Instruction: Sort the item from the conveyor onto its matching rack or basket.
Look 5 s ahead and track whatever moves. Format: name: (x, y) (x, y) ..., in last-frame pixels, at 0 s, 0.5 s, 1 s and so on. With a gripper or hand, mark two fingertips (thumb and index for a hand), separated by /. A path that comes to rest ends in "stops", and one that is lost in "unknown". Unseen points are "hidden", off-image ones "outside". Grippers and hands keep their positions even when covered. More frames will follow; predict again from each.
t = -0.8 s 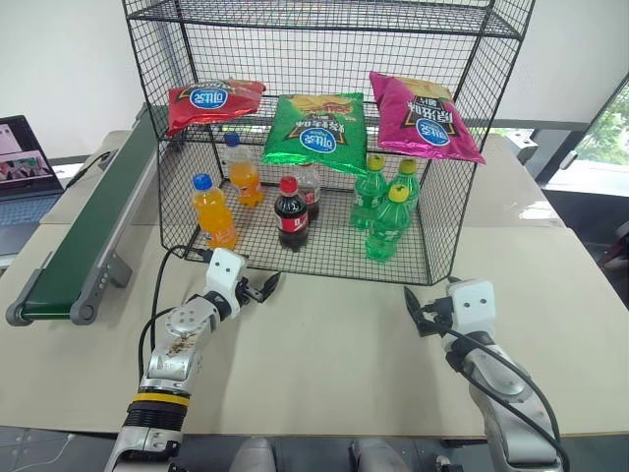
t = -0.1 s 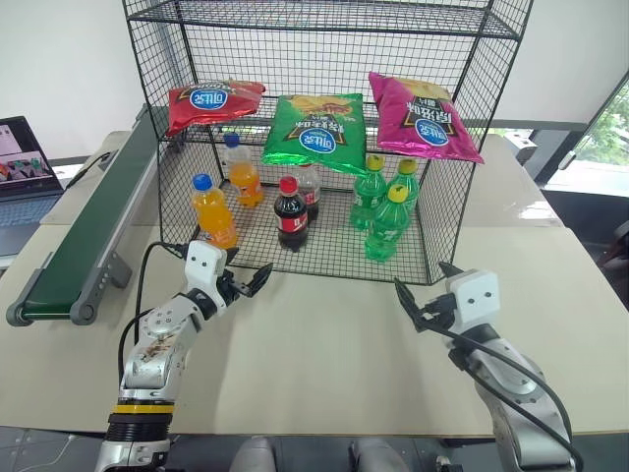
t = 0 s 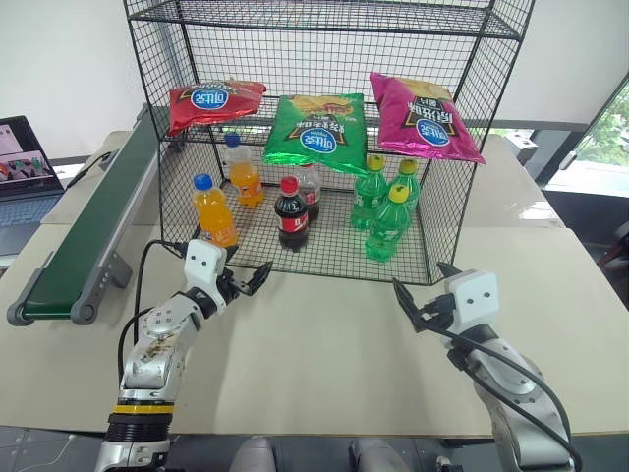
red chip bag: (214, 102) (214, 102) (162, 94) (31, 75) (109, 105) (131, 131) (114, 157) (97, 183) (77, 213) (58, 244) (67, 235)
left gripper: (239, 246)/(273, 261) (241, 245)/(276, 260) (244, 244)/(278, 260) (248, 243)/(280, 261) (231, 240)/(266, 257) (186, 225)/(224, 233) (116, 236)/(144, 259) (45, 248)/(64, 284) (30, 252)/(43, 283) (23, 254)/(31, 269) (44, 231)/(53, 238)
right gripper: (392, 277)/(436, 262) (395, 276)/(439, 261) (397, 275)/(441, 260) (398, 274)/(443, 260) (383, 268)/(426, 249) (358, 257)/(396, 227) (323, 248)/(355, 206) (288, 240)/(314, 184) (281, 237)/(305, 178) (279, 233)/(305, 174) (281, 225)/(310, 168)
human hand: outside outside (143, 67)/(190, 118) outside (72, 83)/(84, 96) outside outside outside outside outside outside

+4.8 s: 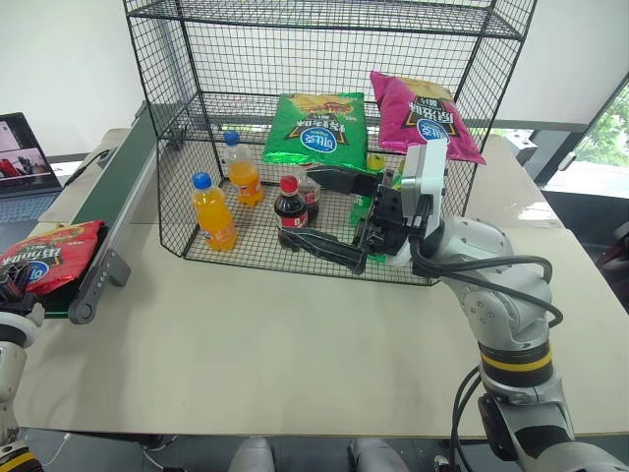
red chip bag: (48, 257) (95, 203) (155, 134) (179, 124) (201, 118) (214, 120) (223, 107) (222, 103) stops
left gripper: (20, 262)/(28, 265) (80, 186)/(89, 197) (155, 101)/(160, 122) (182, 103)/(185, 120) (202, 106)/(205, 120) (199, 113)/(203, 124) (201, 95)/(214, 103) (200, 85)/(213, 107) (203, 111)/(217, 133) (198, 167)/(225, 173) (213, 236)/(251, 249)
right gripper: (278, 231)/(306, 172) (286, 217)/(316, 163) (301, 185)/(339, 137) (312, 166)/(357, 120) (320, 151)/(371, 107) (318, 154)/(371, 110) (314, 149)/(368, 104) (314, 147)/(369, 100) (323, 170)/(375, 129) (337, 209)/(385, 176) (365, 267)/(408, 248)

